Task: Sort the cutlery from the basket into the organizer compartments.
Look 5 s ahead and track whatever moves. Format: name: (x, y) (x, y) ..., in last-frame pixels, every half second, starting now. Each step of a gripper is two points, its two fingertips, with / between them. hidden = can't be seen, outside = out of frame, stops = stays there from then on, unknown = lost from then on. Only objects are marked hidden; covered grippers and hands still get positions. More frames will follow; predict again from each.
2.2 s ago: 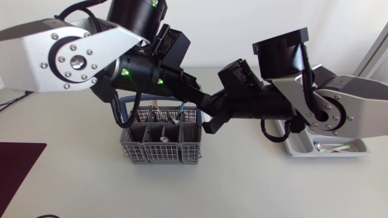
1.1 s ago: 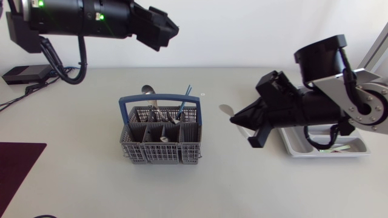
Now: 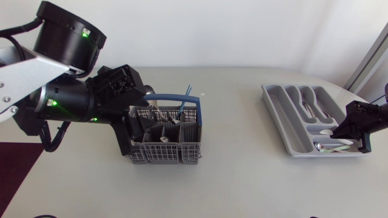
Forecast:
white plastic spoon: (336, 136) (341, 145) (336, 149) (336, 149) hidden hidden hidden hidden hidden hidden hidden
robot's left gripper: (148, 110)/(155, 129) (148, 118)/(154, 139) (147, 124)/(150, 146) (152, 132)/(152, 154) (153, 126)/(150, 146) (159, 136)/(152, 152) (162, 130)/(154, 145) (165, 127)/(156, 142) (167, 132)/(157, 146) (173, 132)/(163, 145) (178, 130)/(167, 142)
robot's right gripper: (330, 139)/(330, 139) (335, 148)/(335, 146) (332, 146)/(333, 128) (283, 156)/(285, 134) (256, 168)/(259, 145) (241, 180)/(244, 155) (237, 184)/(241, 159) (238, 190)/(241, 164) (238, 191)/(241, 165) (239, 194)/(242, 168) (239, 194)/(242, 169)

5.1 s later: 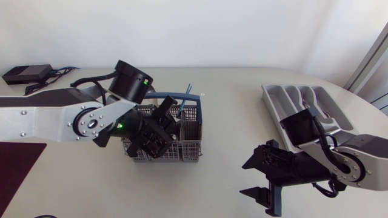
small metal teaspoon: (173, 140) (173, 140) (173, 140) (172, 130) (170, 115) (188, 114) (224, 117) (241, 116) (240, 117) stops
robot's left gripper: (178, 130)/(168, 143) (180, 133)/(169, 145) (181, 132)/(170, 144) (175, 118)/(165, 133) (160, 89)/(158, 112) (181, 103)/(181, 103) (218, 106)/(218, 106) (227, 102)/(228, 102) (226, 108)/(226, 108) (227, 111)/(229, 112) (229, 102)/(243, 107)
robot's right gripper: (240, 195)/(243, 169) (242, 193)/(245, 168) (242, 193)/(245, 168) (239, 195)/(243, 168) (238, 186)/(245, 159) (240, 171)/(252, 145) (241, 140)/(259, 120) (238, 125)/(251, 113) (234, 117)/(238, 113) (236, 116)/(236, 116) (236, 120)/(236, 120)

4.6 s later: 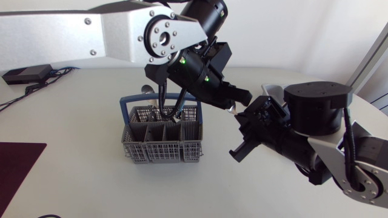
small metal teaspoon: (238, 119) (239, 121) (279, 129) (300, 133) (321, 137) (338, 140) (335, 143) (333, 146) stops
robot's left gripper: (228, 112)/(231, 113) (224, 93)/(241, 98) (177, 40)/(196, 43) (138, 56)/(154, 65) (122, 81)/(137, 94) (118, 93)/(133, 108) (109, 105)/(124, 121) (111, 138)/(122, 157) (117, 150)/(126, 167) (119, 145)/(128, 163) (126, 141)/(135, 158)
robot's right gripper: (235, 117)/(235, 117) (238, 122)/(239, 122) (275, 131)/(275, 131) (299, 133)/(299, 133) (328, 142)/(328, 142) (333, 145)/(333, 145) (335, 151)/(336, 137) (303, 127)/(307, 106) (232, 123)/(240, 104) (188, 134)/(203, 114) (166, 132)/(182, 116)

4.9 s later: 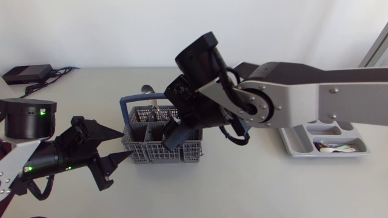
large metal spoon: hidden hidden hidden hidden hidden hidden hidden (173, 105) (173, 106) (173, 111) (165, 140)
robot's left gripper: (125, 139)/(134, 157) (129, 140)/(138, 156) (131, 140)/(140, 156) (132, 140)/(140, 156) (131, 139)/(140, 156) (130, 139)/(139, 156) (131, 140)/(140, 157) (134, 141)/(142, 158) (135, 131)/(144, 149) (149, 125)/(158, 149) (156, 147)/(159, 178)
robot's right gripper: (166, 131)/(182, 115) (161, 122)/(178, 108) (163, 120)/(177, 110) (167, 120)/(174, 115) (169, 120)/(170, 119) (170, 118)/(170, 118) (168, 111)/(168, 111) (172, 96)/(172, 96) (169, 104)/(169, 104) (165, 112)/(165, 112) (160, 155)/(160, 155)

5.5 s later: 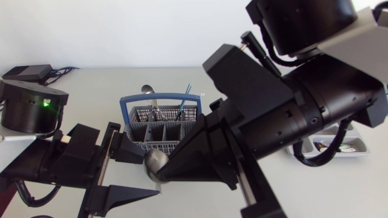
large metal spoon: (157, 169) (157, 166) (162, 168) (165, 165) (167, 162) (171, 150) (175, 132) (180, 113) (178, 107) stops
robot's left gripper: (162, 170)/(159, 200) (163, 182)/(161, 199) (162, 183)/(161, 194) (163, 186)/(162, 193) (167, 189)/(167, 190) (167, 176)/(167, 176) (171, 154)/(171, 155) (178, 150)/(178, 151) stops
robot's right gripper: (154, 180)/(154, 180) (156, 177)/(156, 177) (161, 178)/(161, 178) (163, 178)/(163, 178) (163, 177)/(163, 175) (173, 194)/(181, 150) (174, 172)/(188, 133) (167, 152)/(183, 121) (168, 140)/(175, 126) (170, 135)/(172, 131) (169, 135)/(170, 134)

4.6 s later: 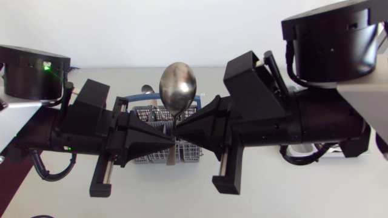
large metal spoon: (176, 107) (176, 109) (175, 111) (184, 109) (211, 102) (264, 91) (306, 85) (304, 98) (302, 102) (299, 105) (299, 105)
robot's left gripper: (175, 150)/(175, 150) (176, 153)/(176, 153) (176, 154)/(176, 154) (174, 147)/(174, 147) (151, 107)/(151, 107) (143, 103)/(143, 103) (144, 109)/(144, 109) (142, 108)/(142, 108) (142, 108)/(142, 108) (142, 108)/(142, 108) (133, 98)/(151, 123)
robot's right gripper: (170, 134)/(171, 132) (169, 136)/(170, 133) (167, 137)/(169, 133) (169, 138)/(169, 138) (208, 118)/(208, 118) (294, 85)/(294, 85) (303, 89)/(303, 89) (303, 103)/(303, 103) (295, 109)/(299, 108) (295, 88)/(311, 86) (273, 82)/(291, 77)

